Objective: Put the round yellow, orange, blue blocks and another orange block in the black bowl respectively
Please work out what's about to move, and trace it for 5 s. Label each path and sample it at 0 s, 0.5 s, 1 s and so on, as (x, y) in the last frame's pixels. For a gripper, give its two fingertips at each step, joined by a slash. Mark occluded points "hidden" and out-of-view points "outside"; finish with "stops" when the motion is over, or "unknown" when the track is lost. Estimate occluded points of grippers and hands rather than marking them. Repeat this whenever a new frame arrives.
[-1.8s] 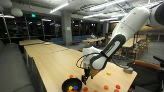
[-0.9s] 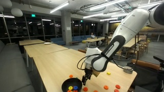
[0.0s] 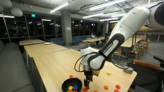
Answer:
red-orange round block: (86, 89) (86, 89) (86, 89) (86, 89) (86, 89) (86, 89) (86, 89) (86, 89) (86, 89) (85, 87) (83, 83)
black bowl: (72, 86) (72, 86) (71, 86) (70, 86) (70, 86) (70, 86) (70, 86) (70, 86) (70, 86) (69, 86) (69, 85)
gripper: (91, 81)/(88, 88) (88, 82)/(85, 89) (87, 82)/(84, 89) (85, 83)/(82, 91) (87, 85)/(83, 91) (88, 84)/(84, 91) (88, 84)/(84, 91) (88, 85)/outside (88, 86)/(84, 91) (86, 87)/(85, 90) (84, 81)/(82, 84)

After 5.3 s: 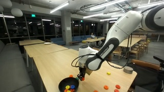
red-orange round block: (83, 79) (77, 75) (72, 77) (71, 80) (70, 83) (70, 85) stops
gripper: (83, 78)/(81, 80) (78, 73)/(76, 76) (72, 76)/(71, 79) (72, 77)/(71, 80) (76, 75)/(75, 80) (81, 70)/(78, 75) (90, 63)/(85, 68) (100, 57)/(93, 62) (105, 60)/(99, 65) (107, 58)/(102, 64) (114, 57)/(109, 60)

